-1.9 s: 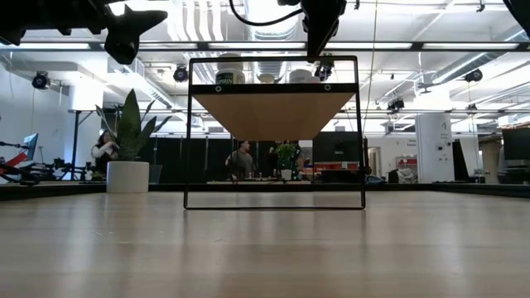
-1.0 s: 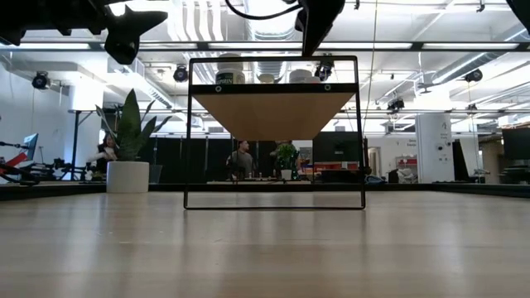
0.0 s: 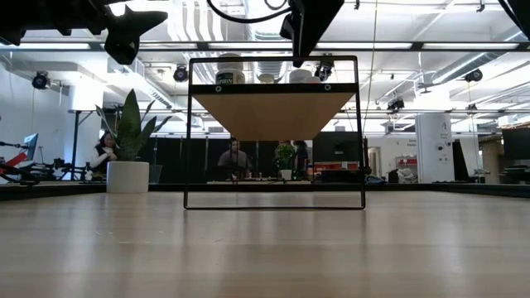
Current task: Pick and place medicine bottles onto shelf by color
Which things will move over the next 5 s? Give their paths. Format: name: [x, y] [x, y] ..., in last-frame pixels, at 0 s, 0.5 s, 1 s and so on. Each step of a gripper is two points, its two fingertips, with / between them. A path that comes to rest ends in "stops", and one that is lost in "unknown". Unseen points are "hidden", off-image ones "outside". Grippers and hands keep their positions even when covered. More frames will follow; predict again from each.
translucent yellow medicine bottle: hidden hidden hidden hidden hidden hidden hidden hidden [323, 41] [316, 31] [318, 56]
robot's right gripper: [305, 59]/[299, 67] [286, 62]/[282, 65] [298, 65]/[295, 66] [293, 92]/[283, 95] [289, 94]/[285, 95] [290, 93]/[285, 95] [290, 93]/[286, 97] [290, 93]/[287, 96] [311, 38]/[308, 44] [309, 18]/[307, 24] [312, 47]/[312, 51]

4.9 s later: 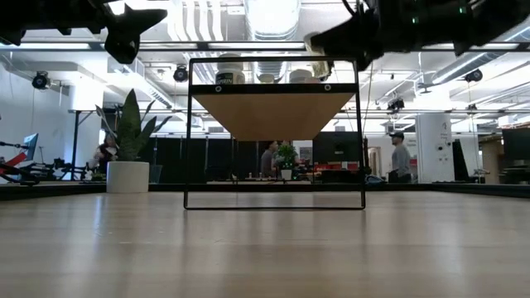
translucent yellow medicine bottle: [319, 55] [313, 60] [312, 74] [313, 80] [314, 84] stops
robot's left gripper: [166, 10]/outside [167, 11]/outside [167, 12]/outside [167, 12]/outside [167, 11]/outside [168, 8]/outside [168, 8]/outside [175, 14]/[169, 3] [177, 63]/[177, 62] [166, 79]/[166, 79] [161, 76]/[161, 75]
robot's right gripper: [312, 41]/[312, 45] [308, 48]/[308, 51] [307, 62]/[308, 66] [302, 73]/[304, 77] [307, 82]/[309, 86] [308, 92]/[311, 98] [307, 94]/[310, 101] [351, 78]/[348, 87] [375, 100]/[375, 100] [392, 109]/[392, 109] [402, 105]/[402, 105]

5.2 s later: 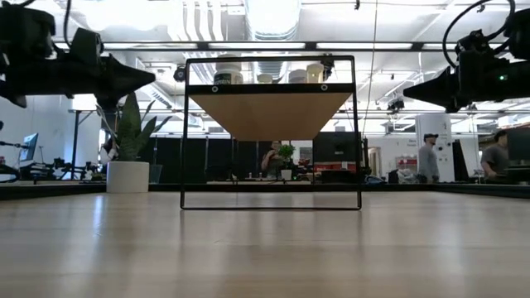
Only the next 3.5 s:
robot's left gripper: [154, 78]/[154, 78] [145, 96]/[145, 96] [147, 90]/[147, 90] [149, 98]/[149, 98] stops
robot's right gripper: [402, 105]/[402, 105] [404, 111]/[404, 111] [403, 116]/[403, 116] stops

